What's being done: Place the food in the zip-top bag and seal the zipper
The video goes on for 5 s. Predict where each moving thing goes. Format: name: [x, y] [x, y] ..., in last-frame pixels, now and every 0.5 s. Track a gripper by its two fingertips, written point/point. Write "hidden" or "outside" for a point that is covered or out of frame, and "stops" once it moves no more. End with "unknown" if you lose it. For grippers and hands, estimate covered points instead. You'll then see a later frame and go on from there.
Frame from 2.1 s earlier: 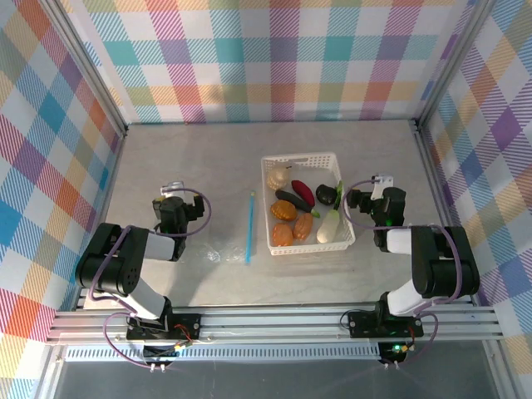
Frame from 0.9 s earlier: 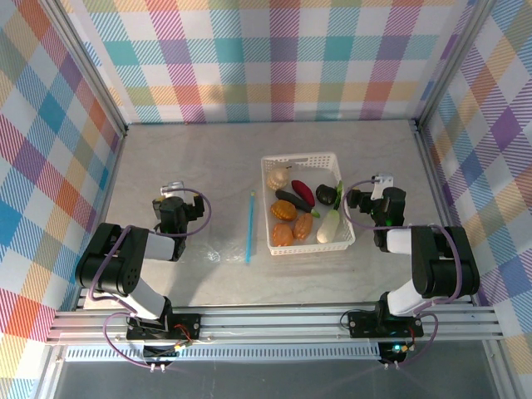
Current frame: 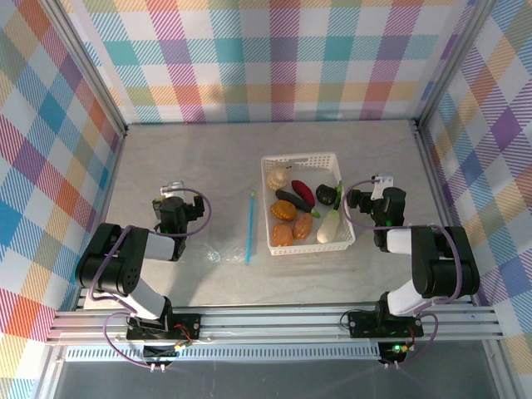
robot's left gripper: [165, 198]/[193, 195] [165, 198]/[193, 195] [166, 198]/[192, 195] [166, 166]/[186, 162] [203, 191]/[222, 192] [234, 215]/[251, 217] [243, 219]/[256, 221] [245, 219]/[255, 221] [245, 220]/[253, 221] [245, 222]/[250, 223] [245, 223]/[245, 223]
robot's right gripper: [353, 188]/[380, 188] [353, 188]/[380, 188] [353, 188]/[380, 188] [361, 158]/[385, 159] [343, 179]/[368, 182] [336, 188]/[360, 192] stops

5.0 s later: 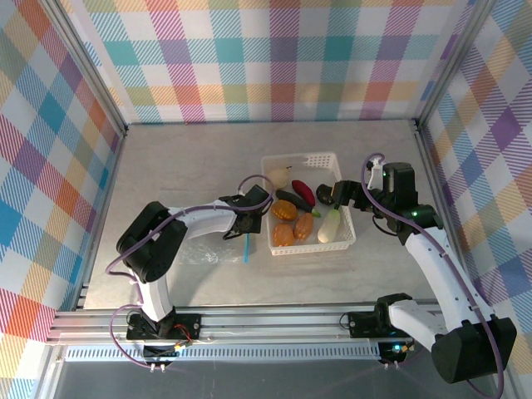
clear zip-top bag with blue zipper: [203, 225] [205, 220] [213, 219] [214, 218] [213, 218] [211, 218] [215, 217] [221, 216] stops
robot's left gripper: [245, 223]/[245, 223] [244, 206]/[244, 206] [248, 202]/[248, 202] [248, 203]/[248, 203] [247, 202]/[248, 202] [245, 203]/[245, 203] [246, 202]/[246, 201] [233, 205]/[233, 205] [214, 209]/[214, 209] [227, 202]/[227, 202] [234, 201]/[234, 201]
robot's right gripper: [336, 189]/[360, 193] [313, 197]/[326, 198] [265, 214]/[275, 213] [256, 211]/[266, 211] [252, 211]/[260, 211] [248, 212]/[253, 211] [250, 214]/[251, 214] [270, 215]/[271, 214] [288, 205]/[289, 205] [272, 208]/[283, 206] [255, 209]/[270, 206]

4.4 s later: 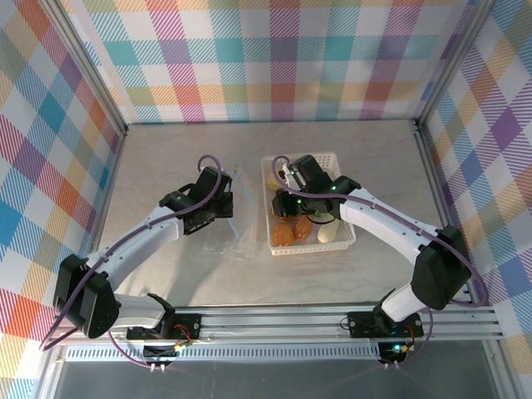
clear zip-top bag with blue zipper: [215, 214] [218, 214] [220, 214] [221, 214] [222, 214] [223, 214] [225, 214] stops
robot's left gripper: [223, 203]/[223, 203] [233, 201]/[233, 201] [237, 202]/[237, 202] [237, 201]/[237, 201] [208, 198]/[209, 198] [227, 196]/[227, 196] [237, 199]/[238, 199] [240, 198]/[240, 198] stops
robot's right gripper: [275, 208]/[283, 206] [259, 208]/[274, 206] [246, 206]/[259, 204] [255, 202]/[255, 202] [273, 200]/[274, 200] [272, 207]/[273, 206] [264, 206]/[277, 204] [281, 194]/[301, 192] [298, 215]/[320, 215] [317, 216]/[339, 218] [315, 216]/[336, 219]

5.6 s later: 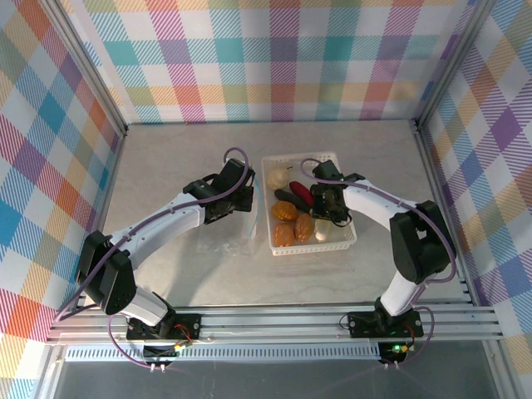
white radish with green leaves: [327, 215] [322, 190] [290, 180] [279, 183] [276, 184] [273, 183] [271, 184] [268, 188] [265, 191] [257, 200] [246, 210]
robot's left gripper: [242, 196]/[242, 196] [246, 196]/[247, 196] [258, 196]/[258, 196] [261, 196]/[261, 196] [262, 195]/[262, 195] [260, 194]/[260, 194] [258, 192]/[258, 192] [259, 177]/[259, 177] [259, 180]/[260, 180] stops
robot's right gripper: [319, 215]/[329, 217] [318, 190]/[324, 192] [287, 183]/[293, 185] [275, 187]/[281, 189] [271, 190]/[277, 191] [267, 190]/[274, 191] [265, 190]/[272, 190] [261, 201]/[268, 201] [261, 202]/[272, 201] [270, 194]/[286, 192] [284, 197]/[296, 198]

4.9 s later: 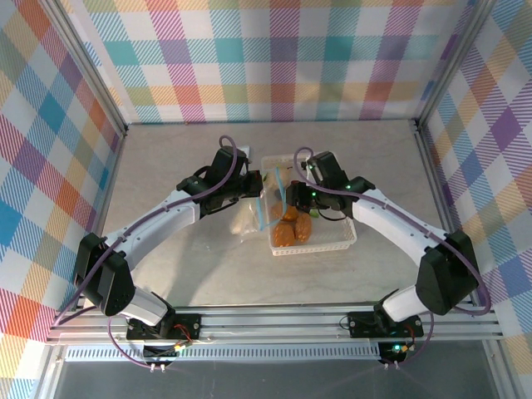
dark round eggplant: hidden hidden [324, 192] [325, 197] [327, 206] [329, 214] [328, 216] [326, 217] [325, 218] [319, 211] [312, 202]
dark red sweet potato: [303, 193] [303, 193] [303, 193] [302, 195] [300, 198] [299, 201] [303, 204] stops
robot's right gripper: [288, 197]/[300, 198] [288, 196]/[305, 197] [306, 188]/[328, 189] [312, 183]/[334, 184] [307, 189]/[328, 191] [307, 194]/[327, 196] [311, 200]/[334, 203] [316, 202]/[339, 204] [315, 214]/[338, 216] [316, 219]/[337, 220] [318, 215]/[332, 216]

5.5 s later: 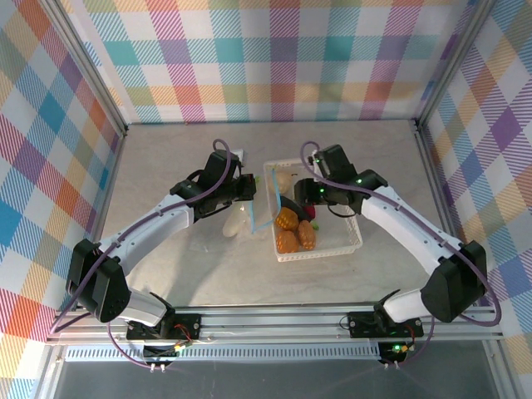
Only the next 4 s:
dark round eggplant: [305, 194] [286, 203] [267, 211] [251, 219] [248, 219] stops
robot's right gripper: [298, 194]/[312, 193] [264, 205]/[276, 203] [258, 208]/[272, 205] [256, 208]/[275, 204] [288, 194]/[309, 192] [300, 228]/[320, 227] [296, 234]/[315, 233] stops

